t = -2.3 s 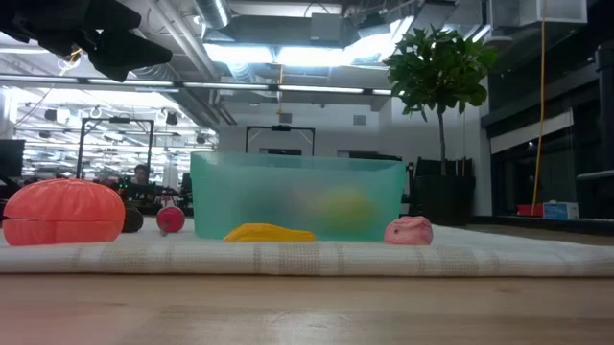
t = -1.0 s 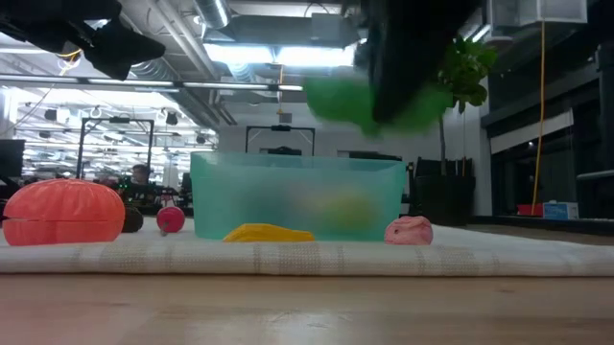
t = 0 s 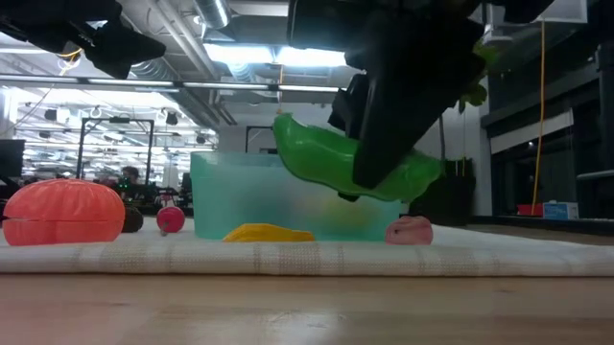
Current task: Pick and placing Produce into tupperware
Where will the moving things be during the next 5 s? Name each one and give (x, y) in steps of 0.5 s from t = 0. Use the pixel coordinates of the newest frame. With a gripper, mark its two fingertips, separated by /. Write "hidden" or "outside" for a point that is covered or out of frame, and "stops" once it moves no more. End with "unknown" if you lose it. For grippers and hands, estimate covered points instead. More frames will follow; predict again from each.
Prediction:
green toy pea pod: (355, 164) (369, 114) (382, 64) (393, 42) (379, 45) (340, 60) (322, 108) (304, 155) (277, 218) (272, 219) (272, 219)
robot's left gripper: (163, 49)/(120, 15) (163, 49)/(121, 15) (164, 49)/(122, 15) (175, 57)/(143, 28) (185, 65)/(162, 41) (185, 69)/(162, 45) (181, 77)/(156, 56) (181, 78)/(156, 57) (181, 80)/(155, 59) (180, 81)/(154, 61) (150, 128)/(117, 109)
robot's right gripper: (361, 187)/(349, 198) (351, 65)/(341, 84) (367, 29)/(357, 49) (380, 38)/(371, 54) (367, 35)/(362, 51) (321, 62)/(321, 74) (308, 109)/(308, 119) (298, 174)/(299, 180) (298, 175)/(299, 183) (326, 68)/(325, 84) (379, 35)/(366, 61)

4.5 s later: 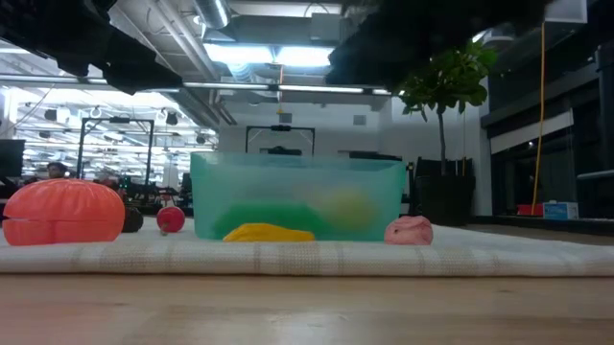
robot's left gripper: (180, 81)/(154, 61) (150, 128)/(117, 109) (124, 195)/(91, 192) (121, 202)/(91, 200) (144, 179)/(112, 174) (151, 213)/(125, 218) (152, 223)/(124, 226) (147, 224)/(123, 226) (146, 223)/(127, 223) (144, 224)/(127, 223) (144, 223)/(134, 223)
robot's right gripper: (326, 68)/(325, 84) (379, 35)/(366, 61) (379, 37)/(366, 64) (379, 39)/(365, 65) (379, 40)/(365, 65) (379, 41)/(366, 66) stops

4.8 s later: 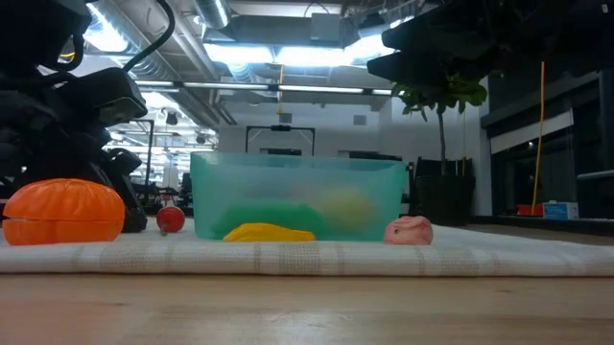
small dark toy fruit: (129, 219) (131, 219) (136, 200) (143, 147) (141, 130) (128, 175) (114, 220) stops
robot's left gripper: (145, 223)/(132, 223) (143, 223)/(135, 223) (146, 208)/(139, 207) (151, 148)/(142, 145) (147, 95)/(146, 94) (151, 89)/(144, 84) (152, 103)/(134, 91) (131, 137)/(86, 109) (122, 180)/(74, 166) (125, 188)/(96, 182) (103, 192)/(109, 182)
robot's right gripper: (380, 45)/(366, 69) (380, 45)/(366, 69) (381, 51)/(368, 75) (380, 46)/(367, 71) (393, 21)/(377, 44) (415, 45)/(398, 69) (415, 46)/(398, 70) (415, 47)/(398, 71) (415, 47)/(398, 71) (415, 49)/(399, 72) (417, 60)/(400, 81)

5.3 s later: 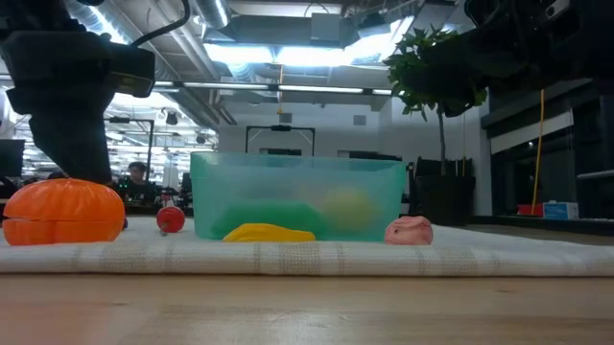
robot's left gripper: (102, 192)/(107, 182) (106, 191)/(112, 180) (101, 225)/(121, 224) (114, 218)/(136, 216) (112, 220)/(135, 216) (114, 220)/(132, 216) (111, 230)/(129, 232) (110, 223)/(126, 225) (117, 222)/(132, 223) (108, 225)/(121, 225) (108, 225)/(120, 225)

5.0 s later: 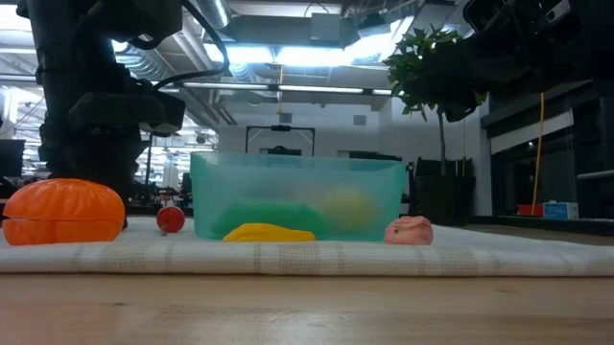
small dark toy fruit: (114, 220) (115, 220) (114, 220) (145, 159) (179, 110) (166, 57) (158, 41) (177, 48) (201, 76) (219, 97) (232, 113)
robot's left gripper: (108, 225)/(120, 225) (111, 225)/(117, 225) (109, 226)/(111, 226) (141, 166)/(141, 164) (182, 115)/(181, 112) (168, 68)/(165, 63) (165, 49)/(155, 40) (183, 56)/(173, 48) (210, 76)/(206, 70) (238, 106)/(235, 101) (258, 122)/(255, 117)
robot's right gripper: (419, 68)/(402, 89) (419, 68)/(402, 89) (419, 68)/(402, 89) (419, 68)/(402, 89) (419, 67)/(402, 89) (435, 45)/(411, 68) (438, 33)/(413, 57) (436, 32)/(411, 57) (421, 46)/(405, 67) (406, 64)/(396, 76) (402, 68)/(393, 79)

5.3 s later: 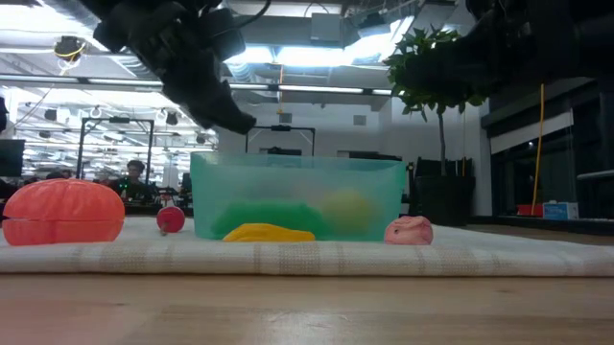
small dark toy fruit: (241, 123) (240, 141) (240, 159) (240, 177) (258, 204) stops
robot's left gripper: (244, 129)/(241, 123) (241, 147)/(238, 143) (239, 177)/(234, 172) (243, 175)/(238, 169) (238, 88)/(228, 79) (157, 50)/(140, 39) (128, 47)/(114, 40) (109, 53)/(95, 47) (97, 50)/(86, 46) (94, 49)/(89, 47) (92, 48)/(91, 48)
robot's right gripper: (402, 69)/(394, 81) (402, 70)/(394, 82) (404, 76)/(395, 88) (404, 77)/(395, 89) (395, 54)/(388, 70) (398, 50)/(389, 70) (398, 48)/(388, 66) (400, 35)/(386, 56) (431, 35)/(412, 62) (443, 130)/(417, 142) (430, 203)/(405, 198)

